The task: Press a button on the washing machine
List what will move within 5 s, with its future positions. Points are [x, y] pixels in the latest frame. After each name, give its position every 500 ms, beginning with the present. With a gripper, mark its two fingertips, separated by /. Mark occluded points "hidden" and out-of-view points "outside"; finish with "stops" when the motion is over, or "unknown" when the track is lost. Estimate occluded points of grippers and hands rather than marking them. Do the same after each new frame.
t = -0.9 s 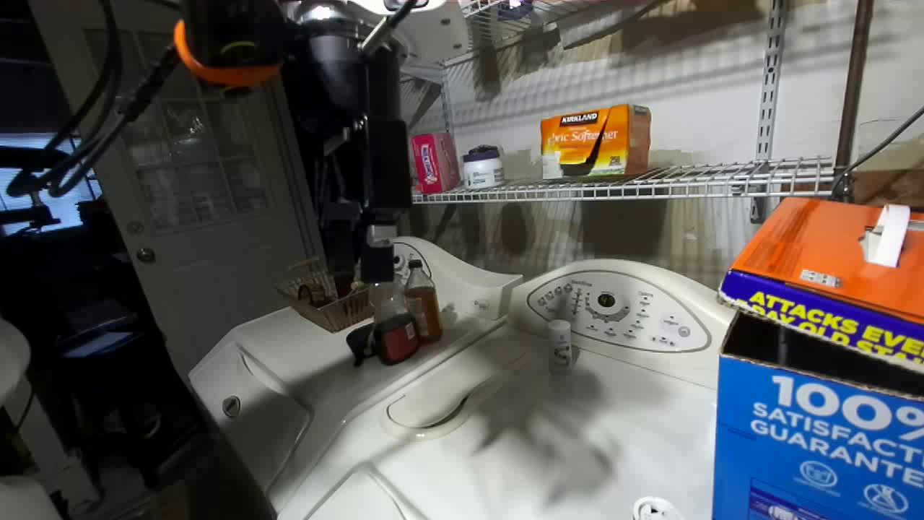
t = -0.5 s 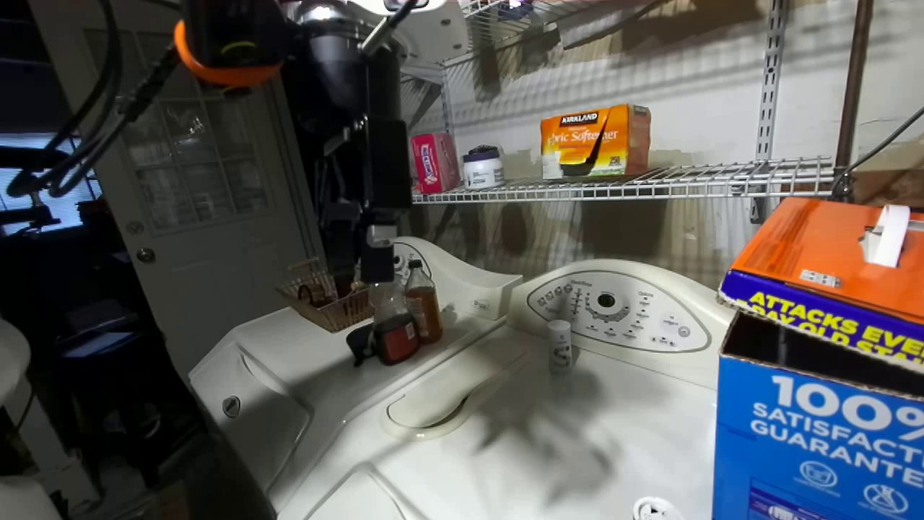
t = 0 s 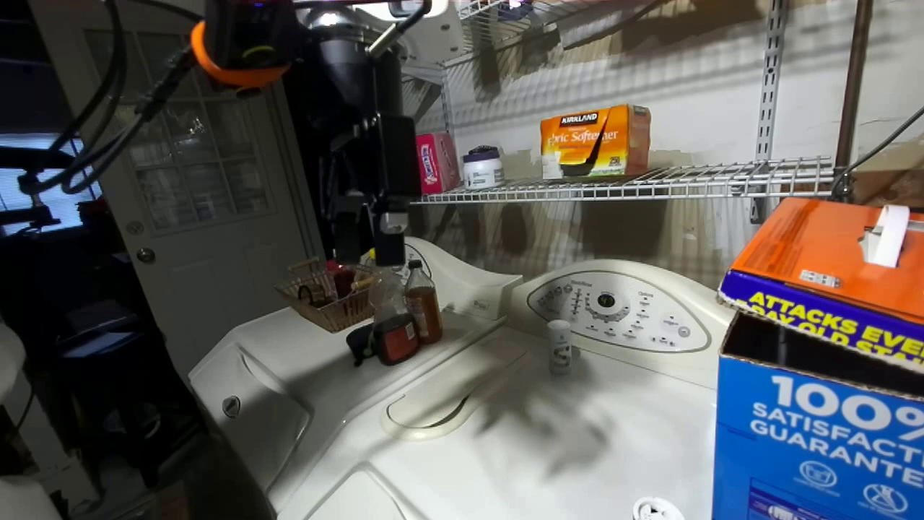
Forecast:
gripper: [392, 263]/[353, 263] [476, 225]/[426, 234] [530, 247]/[480, 245] [544, 266]/[520, 263] [546, 273]/[546, 273] [563, 280]/[563, 280] [563, 279]/[563, 279] [559, 287]/[559, 287] [573, 293]/[573, 293] [579, 291]/[579, 291] [581, 293]/[581, 293]

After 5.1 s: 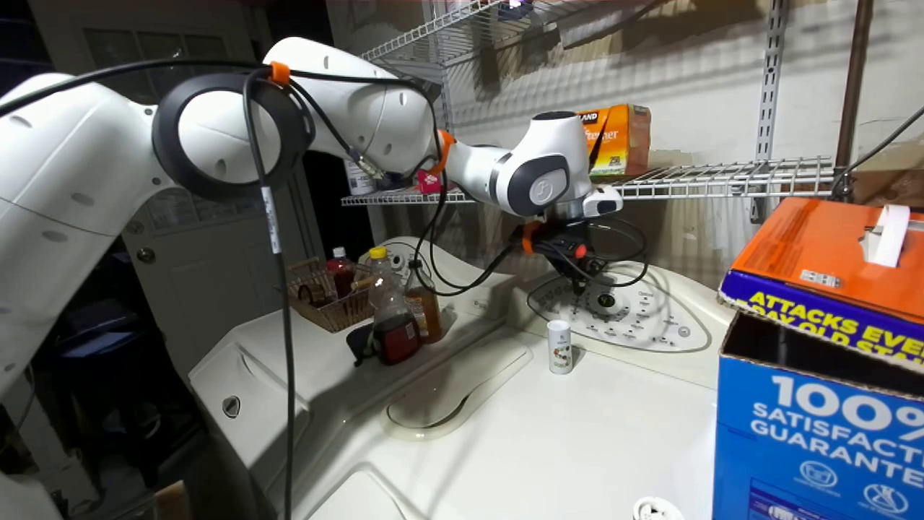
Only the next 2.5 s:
gripper: [581, 293]/[581, 293] [579, 294]/[578, 293] [578, 294]/[577, 293] [578, 289]/[577, 288] [531, 294]/[508, 288] [507, 289]/[465, 277]

